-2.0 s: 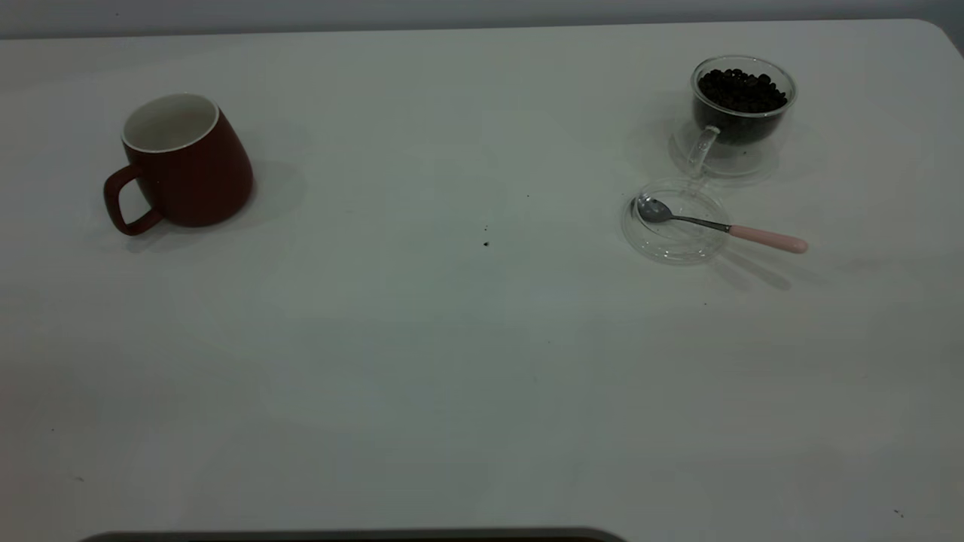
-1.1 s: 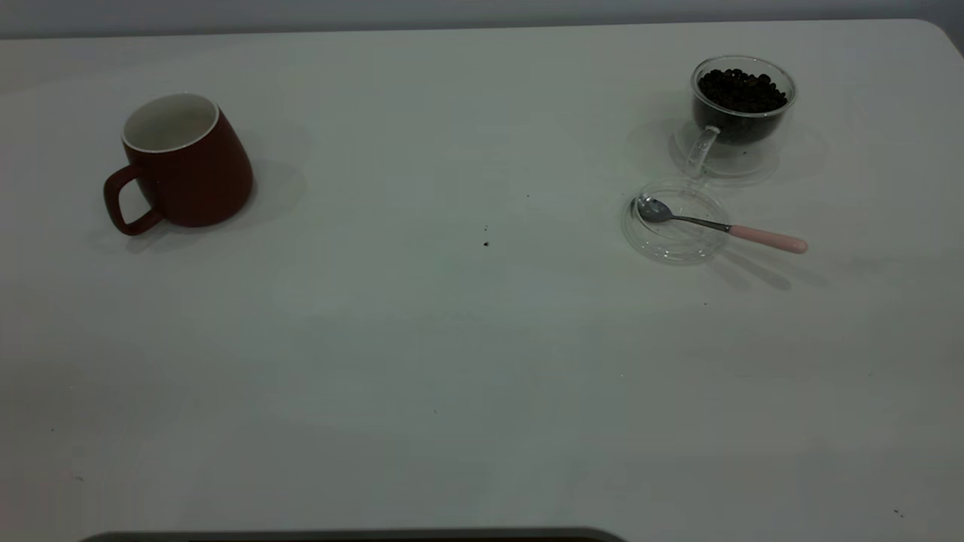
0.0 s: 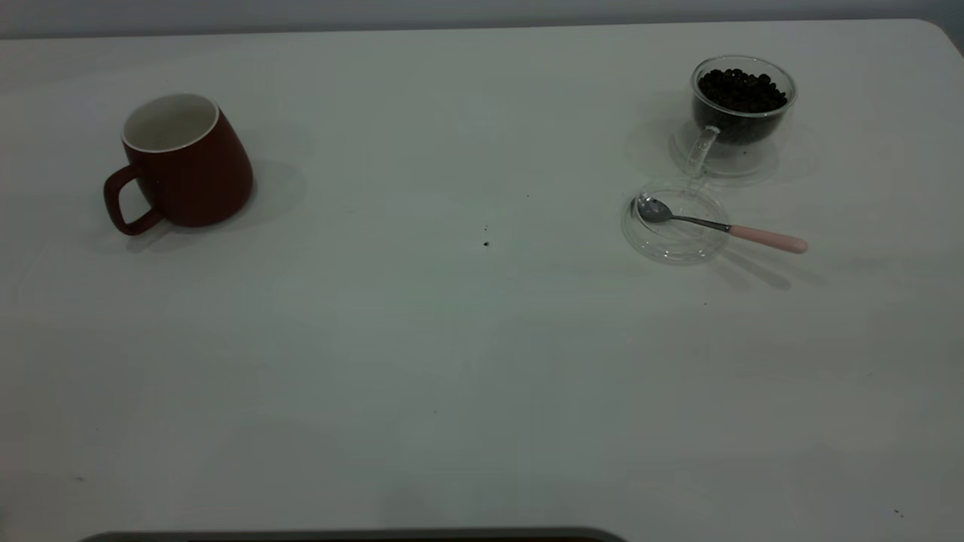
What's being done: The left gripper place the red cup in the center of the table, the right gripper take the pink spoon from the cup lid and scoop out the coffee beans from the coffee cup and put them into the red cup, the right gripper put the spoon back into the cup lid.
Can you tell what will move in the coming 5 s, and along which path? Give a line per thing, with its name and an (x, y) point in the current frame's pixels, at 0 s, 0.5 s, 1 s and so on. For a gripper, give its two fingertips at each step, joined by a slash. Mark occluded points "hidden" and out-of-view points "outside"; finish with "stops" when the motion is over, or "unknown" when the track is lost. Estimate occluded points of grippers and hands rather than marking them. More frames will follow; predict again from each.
red cup: (184, 163) (184, 163) (184, 163) (184, 163) (185, 163) (273, 148) (385, 132) (405, 132) stops
robot's left gripper: outside outside outside (25, 79)/(13, 142) (108, 93)/(106, 150) (201, 98)/(202, 154) (344, 90)/(359, 145) (297, 15)/(329, 69) outside outside outside

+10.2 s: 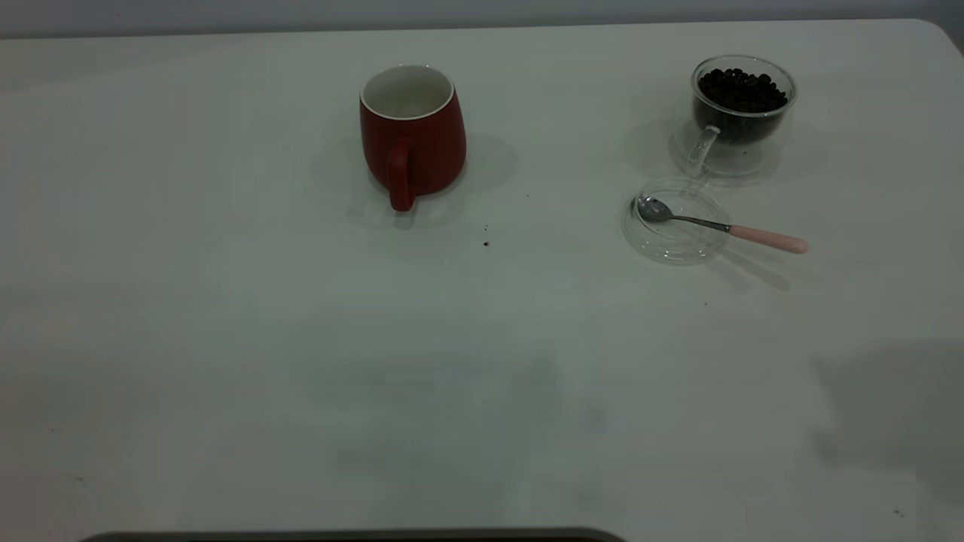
pink-handled spoon: (720, 227) (720, 227) (720, 227) (720, 227) (721, 227) (720, 222) (717, 215) (708, 203) (722, 186) (774, 85) (815, 43)
clear glass cup lid: (678, 224) (678, 224) (678, 224) (678, 224) (678, 224) (676, 223) (670, 219) (662, 215) stops
robot's right gripper: outside outside/(936, 29) (769, 78)/(832, 149) (769, 160)/(813, 235) (760, 204)/(799, 277) (754, 196)/(793, 264) (759, 199)/(791, 250) (768, 216)/(776, 227) (783, 209)/(789, 219) (858, 87)/(865, 97) (885, 52)/(893, 59)

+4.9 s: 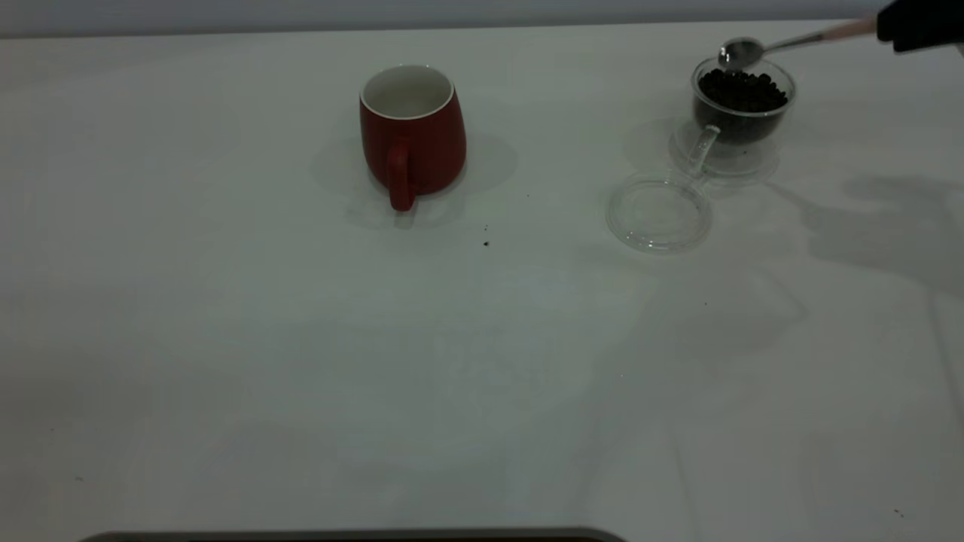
pink-handled spoon: (815, 38) (814, 67) (809, 85) (795, 94) (786, 95) (784, 94) (790, 88) (801, 70) (812, 52) (789, 40) (672, 20)
small portion of coffee beans: (731, 93) (731, 93) (729, 95) (724, 98) (715, 96) (712, 93) (716, 83) (724, 66) (733, 48) (709, 35) (594, 16)
robot's right gripper: (888, 39)/(896, 46) (886, 57)/(894, 62) (865, 80)/(873, 87) (852, 91)/(859, 99) (831, 97)/(836, 107) (836, 109)/(840, 120) (853, 94)/(855, 106) (877, 81)/(878, 93) (894, 63)/(894, 76) (871, 54)/(871, 67) (739, 22)/(739, 36)

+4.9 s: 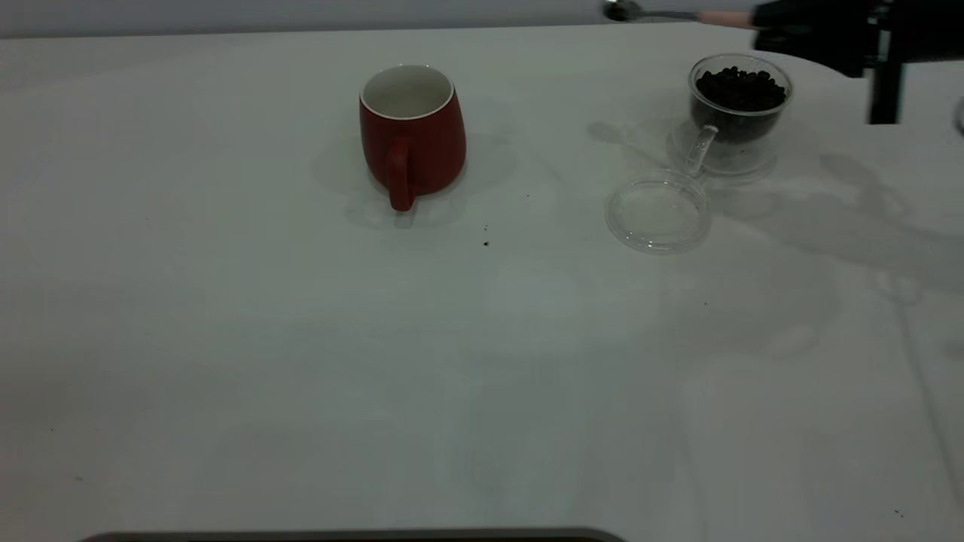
pink-handled spoon: (693, 17) (564, 38) (517, 58) (500, 63) (500, 59) (620, 60) (739, 137) (733, 203) (726, 207) (726, 203) (715, 211)
small portion of coffee beans: (615, 12) (492, 37) (449, 63) (429, 86) hidden hidden hidden hidden hidden hidden hidden
robot's right gripper: (764, 26)/(765, 40) (628, 46)/(630, 60) (566, 60)/(571, 73) (544, 60)/(550, 71) (555, 73)/(562, 78) (664, 58)/(670, 68) (835, 140)/(838, 154) (801, 227)/(803, 240) (788, 227)/(789, 238) (790, 220)/(791, 231) (773, 236)/(775, 246)

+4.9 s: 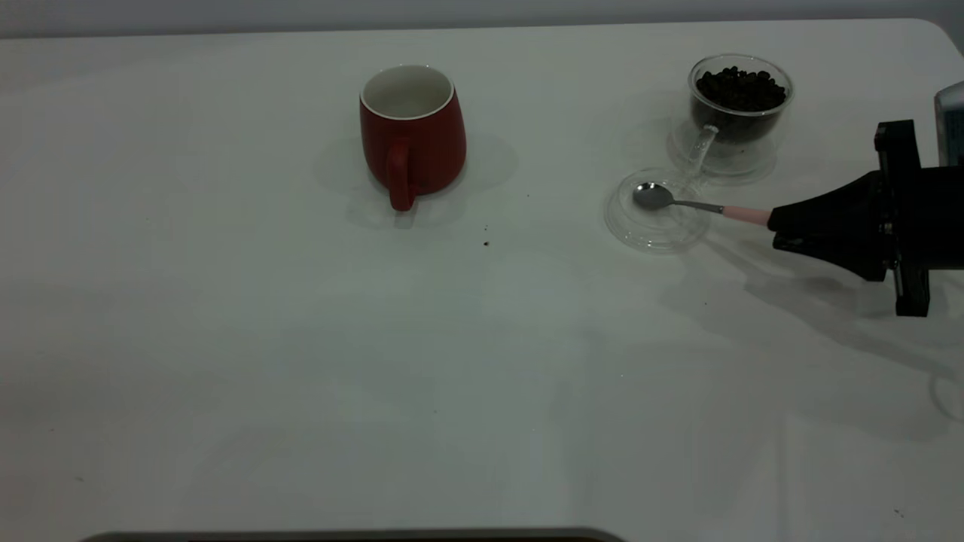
pink-handled spoon: (717, 209) (709, 217) (707, 218) (701, 217) stops
robot's right gripper: (777, 228)/(779, 239) (771, 238)/(773, 248) (771, 233)/(774, 248) (768, 220)/(778, 258) (789, 244)/(801, 284) (937, 217)/outside outside outside outside outside outside

